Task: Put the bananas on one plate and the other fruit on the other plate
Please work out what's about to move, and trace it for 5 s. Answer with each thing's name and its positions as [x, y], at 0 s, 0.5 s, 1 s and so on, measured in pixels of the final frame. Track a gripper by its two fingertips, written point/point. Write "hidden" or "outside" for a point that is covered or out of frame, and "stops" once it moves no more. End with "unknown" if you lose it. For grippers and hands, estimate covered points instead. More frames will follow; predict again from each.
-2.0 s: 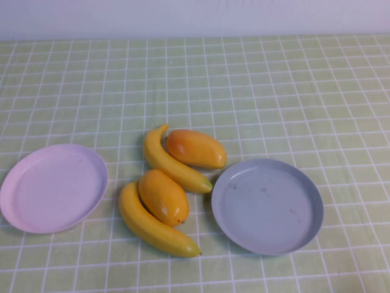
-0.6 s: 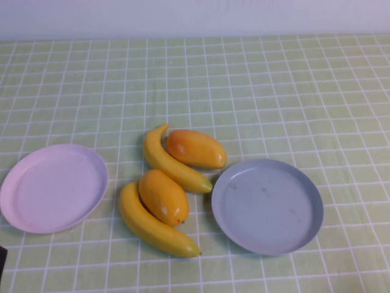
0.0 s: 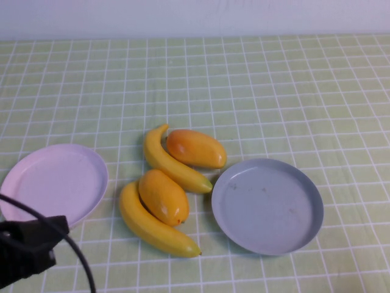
yellow-orange mango: [163, 197] [163, 197] [163, 197] [163, 197] [166, 200] [167, 192] [91, 158] [37, 168] [37, 186] stops
robot's left gripper: [60, 224]/[60, 224] [96, 187]/[96, 187] [149, 189]/[149, 192] [165, 167]/[154, 204] [169, 181]/[156, 217] [163, 178]/[158, 207] [77, 148]/[100, 167] [24, 164]/[53, 172] [23, 160]/[59, 169] [116, 126]/[128, 152] [191, 123]/[192, 149]

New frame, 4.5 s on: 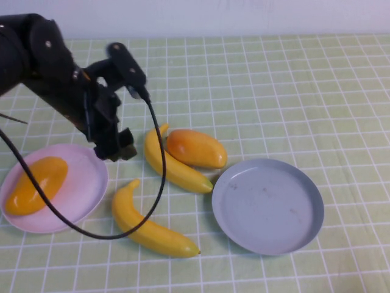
red-orange mango: [196, 148] [196, 148] [197, 147] [199, 145] [201, 140] [200, 119] [163, 137] [118, 166] [73, 195] [70, 196] [69, 197]
robot's left gripper: [116, 126]/[128, 152] [191, 123]/[192, 149] [195, 131]/[194, 156] [198, 131]/[197, 155] [202, 127]/[201, 150] [193, 101]/[200, 124] [98, 136]/[122, 149] [56, 172]/[82, 179] [55, 179]/[90, 187] [50, 163]/[63, 166] outside

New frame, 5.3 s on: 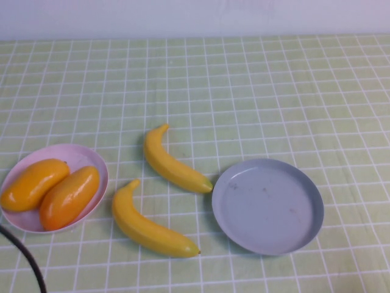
robot's left gripper: outside outside [18, 223]/[19, 223] outside outside stops
robot's right gripper: outside outside outside outside outside outside outside outside outside [368, 192]/[368, 192] [257, 164]/[257, 164]

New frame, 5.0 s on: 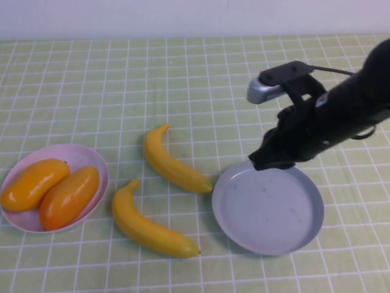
yellow banana: [171, 164] [171, 164] [172, 162] [182, 162] [226, 172] [271, 181] [296, 189] [288, 198] [277, 204] stops
robot's right gripper: [257, 164]/[257, 164] [179, 169]/[191, 155] [176, 181]/[189, 162] [179, 181]/[188, 169] [188, 135]/[202, 125] [276, 166]/[295, 154] [285, 206]/[305, 201] [276, 216]/[295, 213] [274, 222]/[304, 216] [186, 231]/[203, 206] [158, 253]/[171, 227]

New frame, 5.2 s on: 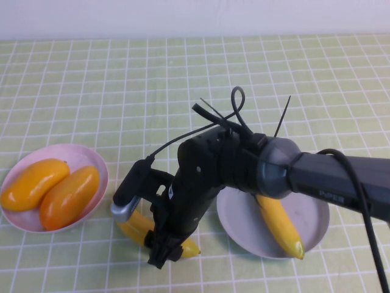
yellow banana: [149, 226] [151, 226] [177, 170] [209, 178] [240, 185] [248, 204] [249, 211] stops
robot's right gripper: [156, 257]/[168, 232] [160, 252]/[168, 235] [181, 198]/[197, 185] [252, 160]/[272, 151] [242, 200]/[260, 192] [243, 227]/[261, 220] [238, 222]/[262, 213] [243, 196]/[243, 196] [324, 244]/[324, 244] [367, 224]/[367, 224] outside

